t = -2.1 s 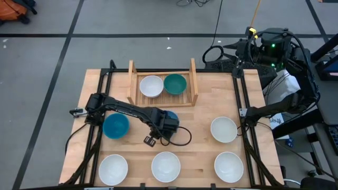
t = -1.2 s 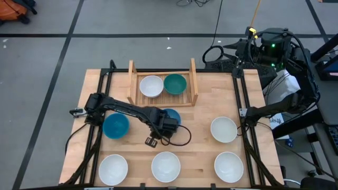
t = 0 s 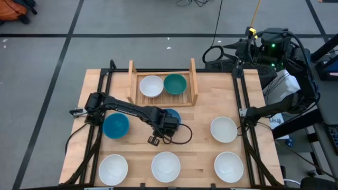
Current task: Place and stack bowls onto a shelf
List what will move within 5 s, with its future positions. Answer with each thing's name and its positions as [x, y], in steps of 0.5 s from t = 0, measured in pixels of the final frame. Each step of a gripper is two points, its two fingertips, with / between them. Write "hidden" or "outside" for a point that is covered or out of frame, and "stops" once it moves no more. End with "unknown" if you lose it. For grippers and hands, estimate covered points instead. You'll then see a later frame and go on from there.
blue bowl: [169, 119] [169, 119] [168, 117] [167, 115] [160, 95] [155, 79] [153, 78] [151, 85] stops
robot's left gripper: [164, 131]/[163, 134] [165, 131]/[164, 133] [165, 131]/[165, 133] [166, 128]/[166, 128] [164, 111]/[165, 111] [157, 90]/[157, 90] [156, 89]/[156, 89] [156, 95]/[156, 95] [154, 94]/[154, 95] [157, 88]/[159, 90] [160, 91]/[161, 94]
robot's right gripper: [221, 53]/[223, 47] [221, 53]/[223, 47] [221, 53]/[223, 47] [221, 53]/[223, 47] [221, 53]/[223, 47] [221, 53]/[223, 47] [221, 52]/[223, 46] [221, 52]/[223, 46] [221, 52]/[223, 46] [221, 52]/[223, 46] [229, 62]/[230, 56]

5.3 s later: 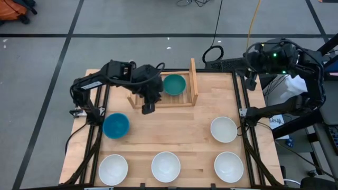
white bowl: [166, 167] [166, 167] [166, 167] [166, 167] [166, 167] [166, 167] [166, 167] [173, 167] [171, 137] [169, 108] [173, 82]
robot's left gripper: [161, 97]/[161, 100] [153, 108]/[153, 111] [138, 108]/[137, 112] [130, 113]/[129, 116] [127, 119]/[126, 123] [128, 118]/[126, 122] [128, 118]/[127, 121] [128, 118]/[127, 121] [128, 118]/[127, 121] [128, 118]/[126, 121] [131, 108]/[131, 112]
robot's right gripper: [234, 70]/[236, 65] [226, 90]/[227, 85] [205, 114]/[205, 110] [181, 140]/[180, 135] [170, 149]/[170, 145] [172, 156]/[172, 152] [171, 157]/[171, 153] [168, 154]/[168, 153] [165, 143]/[165, 143] [169, 98]/[169, 98] [176, 69]/[176, 69]

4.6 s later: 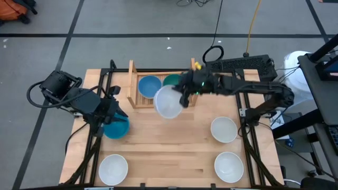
white bowl: [169, 102] [174, 81] [175, 78] [176, 82] stops
robot's left gripper: [128, 117]/[127, 121] [132, 106]/[131, 110] [134, 96]/[134, 100] [134, 94]/[135, 98] [134, 94]/[135, 98] [134, 94]/[135, 98] [134, 95]/[135, 98] [134, 95]/[135, 98] [135, 87]/[135, 91] [156, 74]/[156, 78] [172, 57]/[173, 59]
robot's right gripper: [172, 89]/[172, 89] [177, 65]/[177, 65] [176, 67]/[176, 67] [177, 72]/[177, 72] [180, 72]/[180, 72] [179, 72]/[179, 71] [180, 73]/[180, 73] [178, 74]/[179, 71] [176, 66]/[177, 63] [194, 61]/[195, 56] [208, 60]/[209, 55]

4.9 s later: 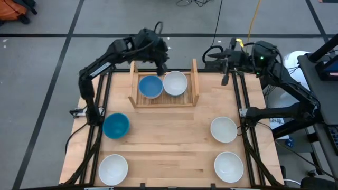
robot's left gripper: [168, 55]/[169, 58] [182, 62]/[182, 64] [181, 66]/[182, 68] [179, 70]/[180, 72] [177, 74]/[178, 76] [180, 63]/[181, 65] [162, 59]/[163, 62] [152, 70]/[153, 73] [153, 76]/[153, 79] [153, 81]/[153, 84] [153, 81]/[153, 85]
robot's right gripper: [207, 60]/[208, 55] [208, 62]/[209, 57] [208, 63]/[209, 58] [208, 63]/[209, 58] [208, 63]/[209, 58] [209, 60]/[210, 55] [217, 68]/[218, 64] [232, 88]/[233, 84] [228, 103]/[229, 100] [230, 116]/[231, 113] [224, 117]/[225, 114]

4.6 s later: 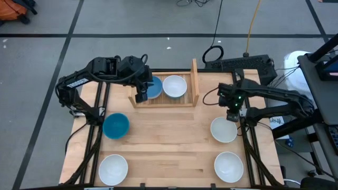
pale greenish-white bowl: [224, 129] [224, 129] [224, 129] [223, 127] [217, 126] [208, 122] [193, 104] [178, 85] [175, 78] [176, 82] [177, 84]
robot's right gripper: [229, 117]/[230, 114] [224, 117]/[224, 114] [222, 119]/[222, 116] [216, 118]/[217, 116] [214, 119]/[214, 118] [206, 113]/[206, 113] [192, 98]/[192, 98] [177, 73]/[177, 73] [175, 68]/[175, 68] [176, 74]/[176, 74] [178, 77]/[178, 77]

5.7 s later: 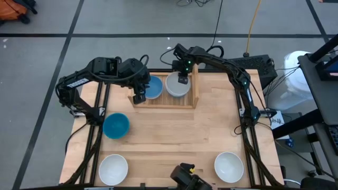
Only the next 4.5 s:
robot's left gripper: [148, 84]/[149, 87] [147, 84]/[148, 87] [147, 84]/[148, 87] [147, 84]/[148, 87] [147, 84]/[148, 87] [141, 89]/[142, 92] [141, 108]/[141, 111] [129, 137]/[129, 140] [122, 153]/[121, 156] [117, 155]/[116, 158]
robot's right gripper: [179, 78]/[179, 76] [179, 75]/[179, 72] [176, 70]/[176, 69] [174, 72]/[174, 72] [175, 70]/[175, 70] [192, 57]/[192, 57] [209, 59]/[209, 59] [212, 61]/[212, 61] [212, 61]/[212, 61] [213, 63]/[213, 63]

